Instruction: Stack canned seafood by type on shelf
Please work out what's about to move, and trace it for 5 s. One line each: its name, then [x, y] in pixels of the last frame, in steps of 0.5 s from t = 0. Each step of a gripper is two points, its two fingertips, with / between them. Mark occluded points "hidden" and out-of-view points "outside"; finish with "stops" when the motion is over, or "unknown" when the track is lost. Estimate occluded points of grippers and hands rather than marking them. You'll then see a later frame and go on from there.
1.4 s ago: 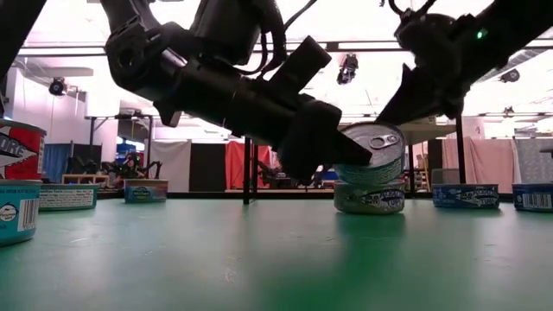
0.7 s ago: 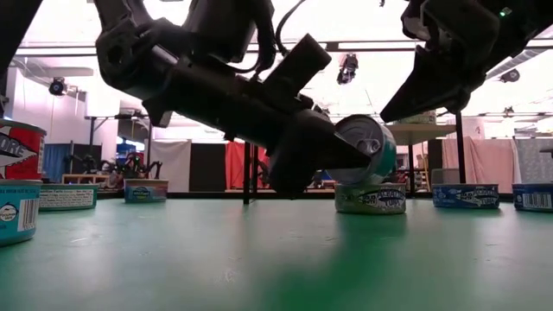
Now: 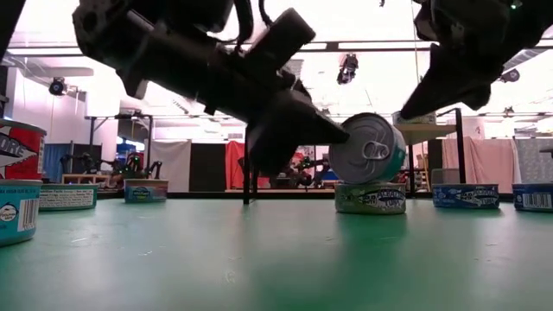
teal pull-tab seafood can: [367, 149] [371, 148] [374, 148] [377, 148] [380, 148] [380, 115] [384, 78] [390, 53] [396, 29] [388, 11] [372, 5]
robot's left gripper: [345, 137]/[345, 137] [350, 139]/[350, 139] [355, 143]/[355, 143] [355, 143]/[355, 143] [354, 147]/[354, 147] [356, 112]/[356, 112] [275, 20]/[275, 20] outside outside outside/[352, 14] outside/[354, 18]
robot's right gripper: [404, 117]/[404, 117] [414, 119]/[420, 127] [392, 104]/[409, 129] [380, 117]/[396, 137] [382, 132]/[392, 143] [384, 113]/[389, 122] [390, 59]/[392, 75] [395, 25]/[394, 49] [407, 15]/[403, 41] outside [375, 2]/[374, 29]

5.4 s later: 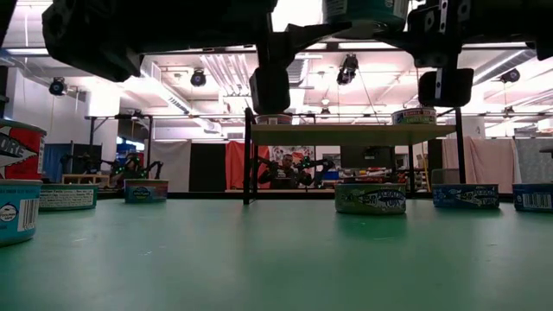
teal pull-tab seafood can: [365, 11] [356, 22] [335, 21] [309, 22] [289, 23] [295, 26] [308, 33] [322, 40] [327, 63] [324, 90] [325, 101]
robot's left gripper: outside/[347, 22] [336, 7]/[340, 31] [312, 3]/[320, 20] [288, 14]/[296, 24] [267, 7]/[270, 10] [270, 12]/[274, 15] [275, 10]/[280, 13] [267, 45]/[275, 51] [261, 57]/[270, 62] [252, 60]/[262, 67] [247, 67]/[258, 75]
robot's right gripper: [371, 3]/[371, 33] outside/[368, 43] outside/[369, 50] outside/[363, 23] outside outside [314, 1]/[311, 0] [337, 18]/[333, 15] [335, 56]/[332, 48] [327, 88]/[324, 81] [329, 94]/[326, 88]

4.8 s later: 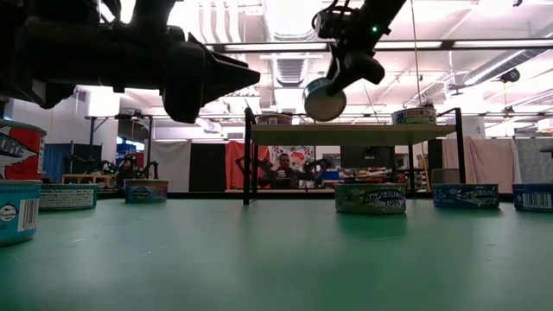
teal pull-tab seafood can: [325, 99] [325, 104] [325, 107] [326, 107] [326, 109] [326, 112] [326, 116] stops
robot's right gripper: [329, 93]/[326, 87] [328, 98]/[326, 92] [329, 103]/[327, 97] [330, 104]/[328, 97] [331, 106]/[328, 96] [332, 108]/[330, 96] [337, 113]/[338, 102] [337, 111]/[337, 102] [322, 90]/[323, 90] [320, 108]/[320, 108] [321, 118]/[321, 118]

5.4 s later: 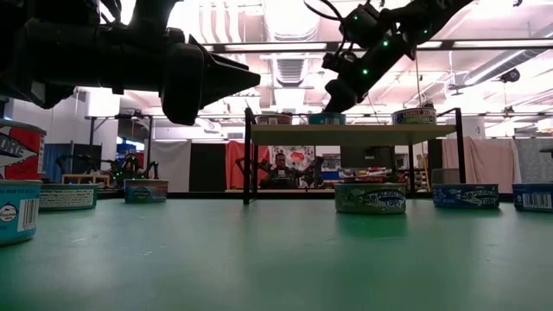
robot's left gripper: [248, 70]/[258, 78] [248, 70]/[258, 79] [248, 71]/[258, 79] [249, 69]/[260, 76] [253, 63]/[264, 69] stops
robot's right gripper: [322, 120]/[322, 120] [316, 123]/[316, 123] [314, 106]/[314, 106] [338, 113]/[338, 113] [338, 118]/[338, 118] [337, 112]/[337, 112] [321, 117]/[321, 117] [337, 122]/[337, 122] [341, 115]/[341, 115] [321, 108]/[321, 108] [327, 122]/[327, 122]

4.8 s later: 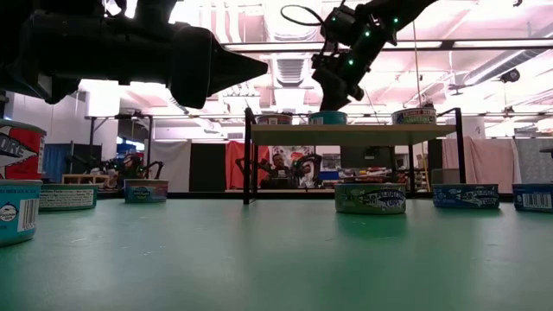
teal pull-tab seafood can: [327, 119] [341, 121] [342, 121] [341, 121] [330, 122] [324, 123] [322, 123] stops
robot's left gripper: [254, 63]/[265, 67] [254, 63]/[265, 67] [254, 63]/[265, 68] [254, 63]/[265, 68] [254, 64]/[265, 69] [254, 64]/[265, 69] [254, 64]/[265, 69] [254, 64]/[265, 69] [255, 65]/[265, 70] [255, 65]/[265, 70] [265, 48]/[278, 50]
robot's right gripper: [320, 119]/[320, 119] [340, 124]/[340, 124] [348, 106]/[348, 106] [351, 118]/[351, 118] [340, 124]/[340, 124] [329, 121]/[329, 121] [325, 118]/[325, 118] [323, 122]/[324, 122] [320, 124]/[320, 124] [323, 117]/[323, 117] [333, 80]/[333, 80]

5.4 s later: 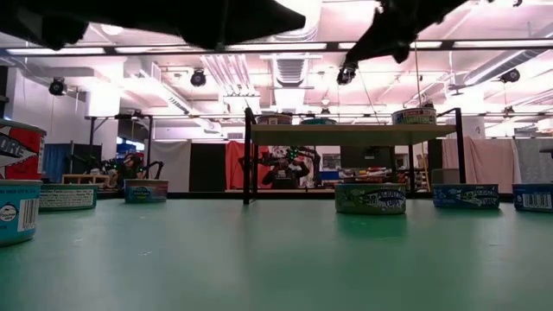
red albacore tuna can: [14, 150] [14, 150] [14, 150] [14, 150] [14, 150] [14, 150] [30, 147] [39, 147] [40, 147] [66, 151] [99, 156]
light blue seafood can: [11, 212] [11, 212] [11, 212] [11, 212] [11, 212] [11, 212] [29, 212] [37, 213] [38, 213] [64, 211] [96, 209]
robot's left gripper: [289, 20]/[302, 18] [298, 24]/[313, 17] [212, 85]/[209, 85] [125, 57]/[102, 33] outside outside outside [84, 129]/[84, 129] outside [28, 141]/[28, 141] [71, 112]/[71, 112]
robot's right gripper: [347, 60]/[347, 60] [362, 47]/[362, 47] [378, 51]/[378, 52] [384, 64]/[384, 64] [386, 65]/[386, 65] [373, 74]/[373, 74] [338, 68]/[338, 68] [306, 99]/[306, 99] [266, 116]/[266, 116] [226, 116]/[226, 116] [221, 116]/[224, 126]

